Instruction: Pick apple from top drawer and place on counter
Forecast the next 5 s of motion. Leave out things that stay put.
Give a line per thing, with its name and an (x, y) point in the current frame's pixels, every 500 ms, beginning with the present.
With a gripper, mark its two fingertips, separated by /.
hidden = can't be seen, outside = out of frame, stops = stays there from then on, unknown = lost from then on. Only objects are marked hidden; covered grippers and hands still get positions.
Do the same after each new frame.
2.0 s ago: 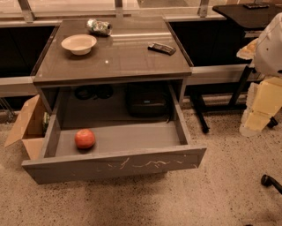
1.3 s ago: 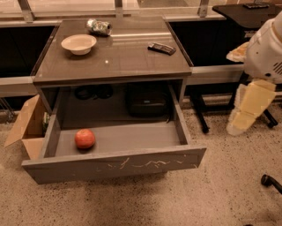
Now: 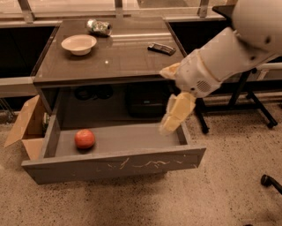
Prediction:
robot gripper: (164, 132)/(160, 73) (147, 134)/(146, 80) (131, 136)/(132, 87) (119, 138)/(122, 92) (115, 137)/(118, 92) (106, 137)/(110, 95) (101, 137)/(107, 98) (95, 140)/(99, 101) (89, 146)/(94, 106) (85, 148)/(89, 112) (82, 151)/(85, 117)

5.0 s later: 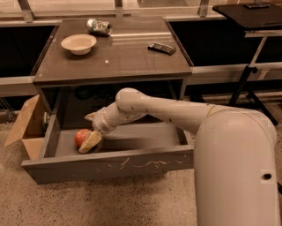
red apple: (85, 139) (86, 134) (89, 128) (96, 118) (104, 108) (110, 93) (113, 66) (112, 65) (113, 55) (114, 44) (115, 36)
robot gripper: (82, 151)/(85, 117) (82, 144)/(84, 124) (84, 139)/(87, 118) (91, 130)/(95, 108) (98, 120)/(103, 97) (104, 105)/(109, 81) (106, 79)/(112, 54) (106, 77)/(112, 52) (106, 67)/(112, 44) (107, 55)/(113, 34) (107, 46)/(114, 27)

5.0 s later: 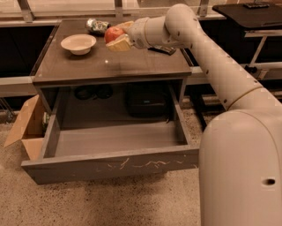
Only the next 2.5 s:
red apple: (115, 36) (117, 37) (120, 42) (121, 46) (121, 48) (120, 49)
robot gripper: (107, 46)/(114, 27) (110, 46)/(117, 29) (112, 49)/(121, 34) (114, 54)/(126, 37) (114, 57)/(134, 33) (115, 59)/(139, 30)

